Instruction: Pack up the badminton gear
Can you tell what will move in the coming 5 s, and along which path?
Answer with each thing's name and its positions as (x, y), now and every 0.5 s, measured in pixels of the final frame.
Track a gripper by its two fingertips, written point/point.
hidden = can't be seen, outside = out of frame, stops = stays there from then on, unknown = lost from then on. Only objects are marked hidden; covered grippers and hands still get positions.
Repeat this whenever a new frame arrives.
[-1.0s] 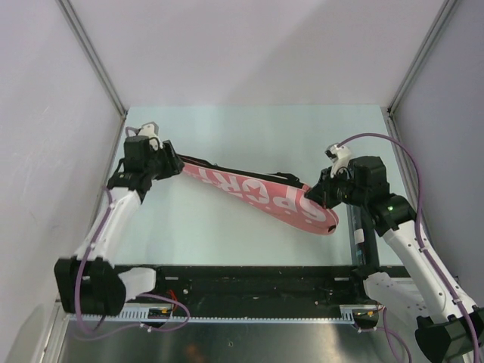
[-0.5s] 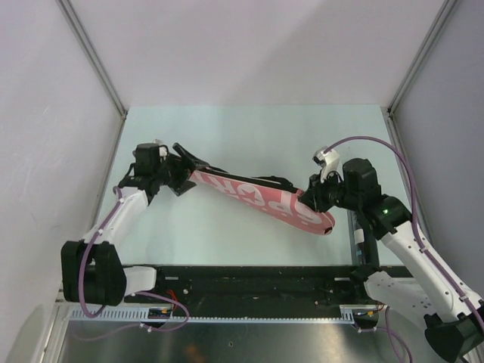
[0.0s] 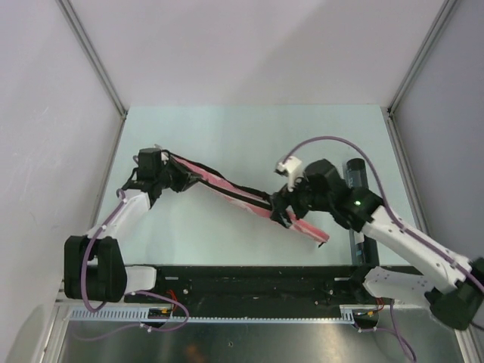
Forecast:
pink racket bag: (249, 200) (247, 218) (247, 220) (244, 221) (244, 221) (244, 221) (243, 220) (238, 213) (232, 208) stops
robot's left gripper: (200, 178)/(201, 176) (197, 191)/(198, 190) (199, 190)/(199, 190) (201, 187)/(201, 187) (201, 187)/(201, 187) (201, 186)/(201, 186) (202, 187)/(202, 187) (196, 188)/(206, 182) (201, 202)/(210, 196) (210, 203)/(220, 193) (214, 197)/(214, 197)
robot's right gripper: (271, 217)/(286, 200) (222, 216)/(234, 198) (212, 199)/(224, 194) (204, 201)/(212, 203) (205, 197)/(209, 199) (206, 197)/(208, 199) (207, 199)/(207, 199) (202, 186)/(202, 186) (199, 182)/(199, 182) (199, 181)/(199, 181) (201, 177)/(201, 177)

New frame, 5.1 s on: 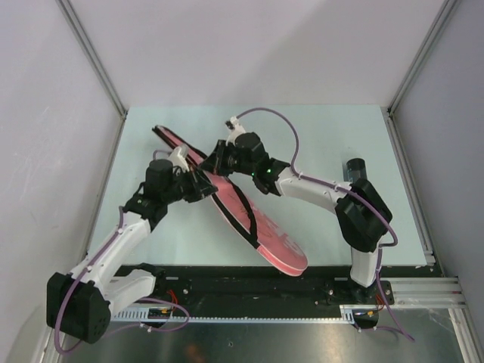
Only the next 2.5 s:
pink racket bag: (235, 206) (245, 202) (252, 208) (244, 211) (231, 185) (236, 181)
robot's left gripper: (217, 189)/(217, 189) (226, 183)/(226, 183) (230, 189)/(230, 189) (225, 186)/(225, 186) (210, 168)/(210, 168) (202, 171)/(213, 160)
robot's right gripper: (199, 167)/(199, 167) (203, 114)/(203, 114) (225, 72)/(225, 72) (246, 67)/(257, 73) (280, 104)/(302, 110) (281, 155)/(308, 153)

